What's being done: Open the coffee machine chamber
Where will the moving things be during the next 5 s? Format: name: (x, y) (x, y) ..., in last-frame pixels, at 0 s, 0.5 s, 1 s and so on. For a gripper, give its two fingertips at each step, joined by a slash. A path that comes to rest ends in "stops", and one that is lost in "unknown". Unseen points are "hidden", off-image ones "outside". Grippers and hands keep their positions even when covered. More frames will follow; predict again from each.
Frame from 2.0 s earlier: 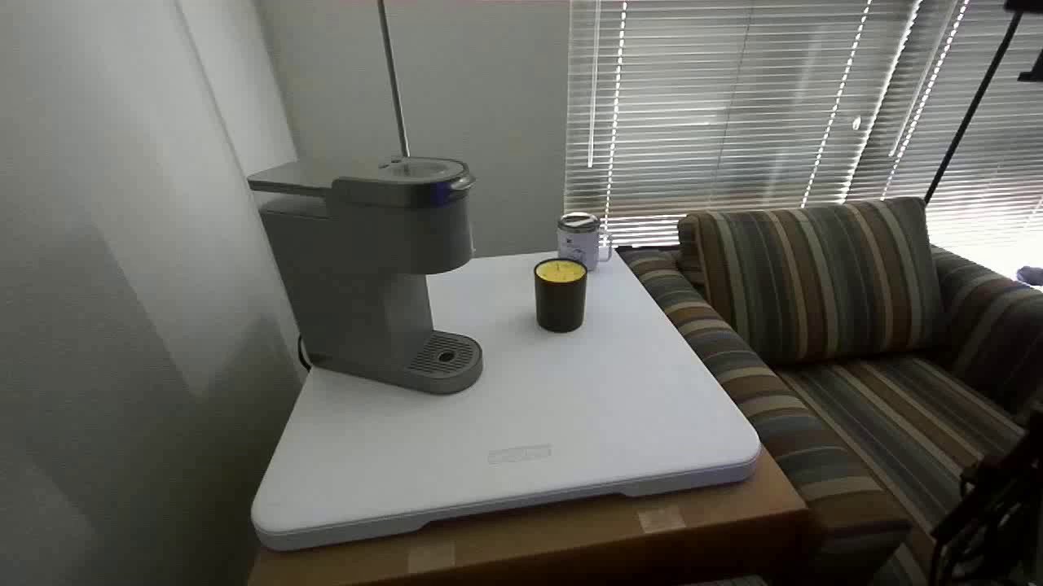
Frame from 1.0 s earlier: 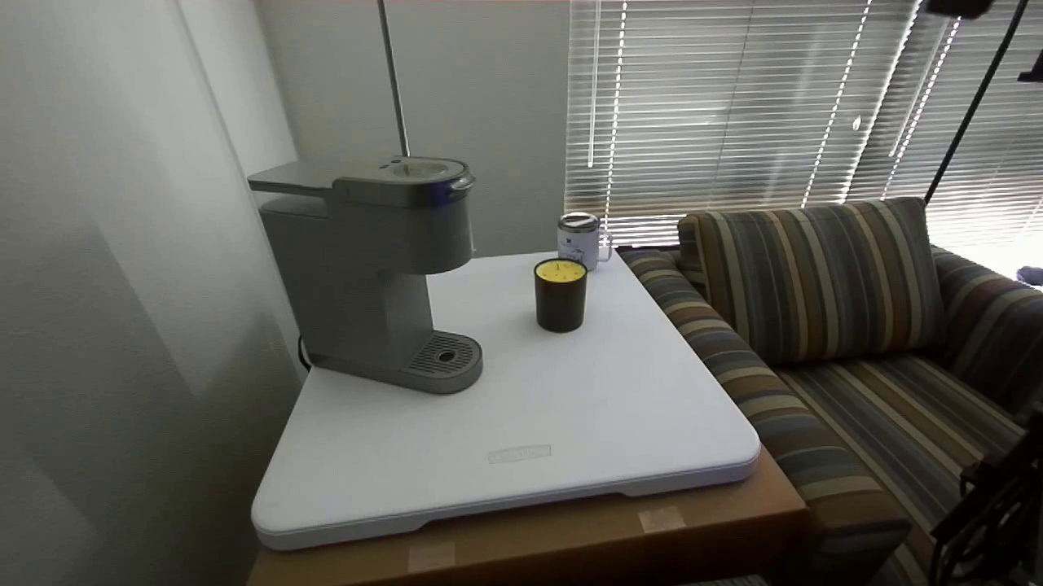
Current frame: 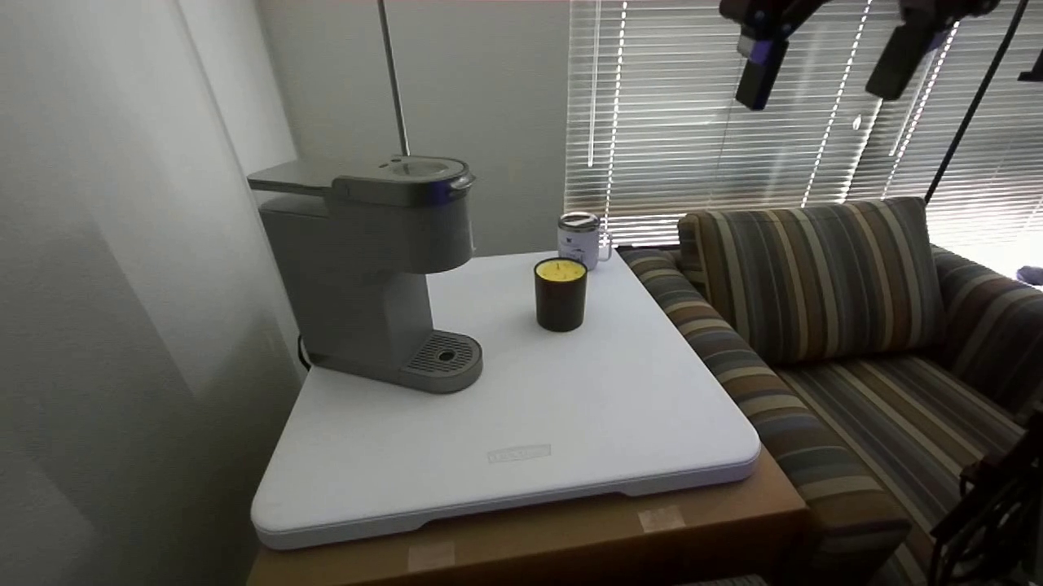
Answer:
gripper: (869, 92)/(752, 103) (768, 165)/(657, 153) (709, 204)/(608, 179) (700, 215)/(595, 191) (697, 223)/(612, 200) (645, 249)/(578, 204) (571, 266)/(528, 236) (536, 227)/(528, 222) (528, 201)/(527, 200) (495, 204)/(494, 204) (478, 206)/(478, 205)

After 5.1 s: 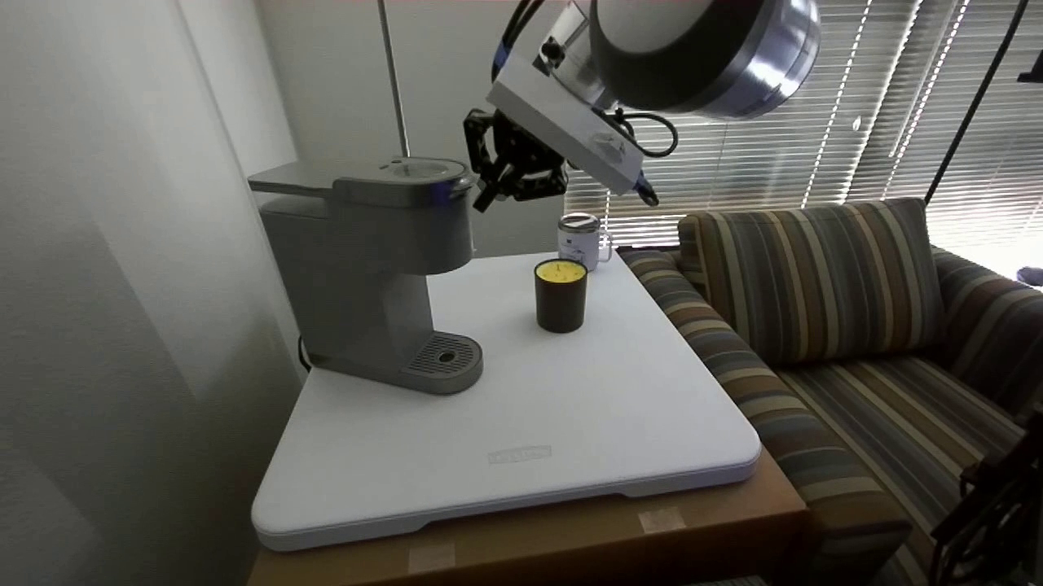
gray coffee machine lid with handle: (404, 181) (403, 181) (401, 179) (401, 173) (399, 163) (398, 158) (393, 147) stops
gripper: (480, 204)/(479, 204) (477, 193)/(476, 193) (474, 191)/(473, 190) (466, 166)/(465, 165) (457, 141)/(456, 141) (451, 127)/(451, 127) (430, 90)/(429, 89) (399, 67)/(398, 66) (353, 62)/(352, 61) (334, 42)/(333, 42) outside

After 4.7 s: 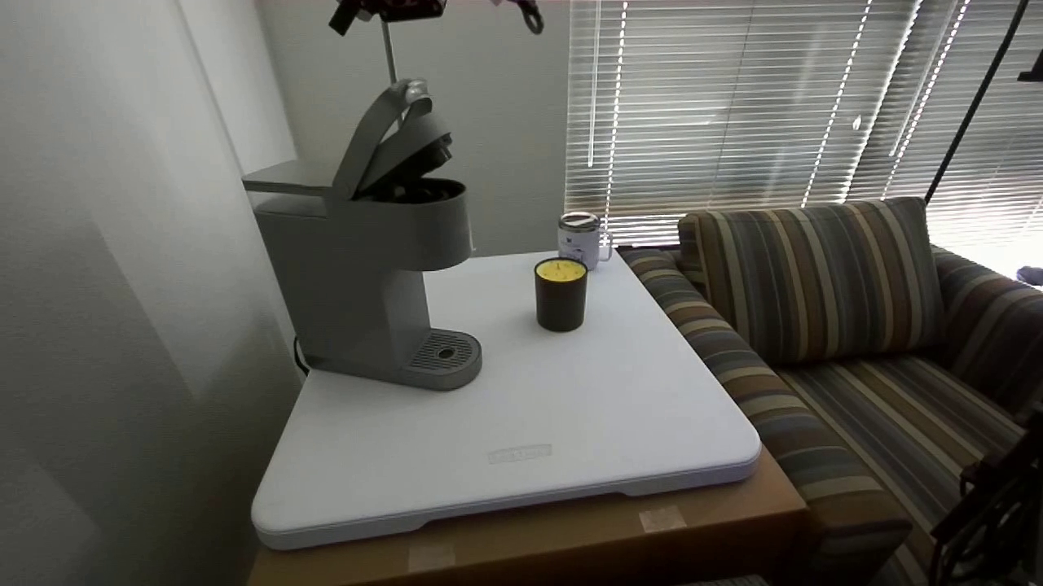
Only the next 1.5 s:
gripper: (337, 24)/(336, 24) outside outside outside

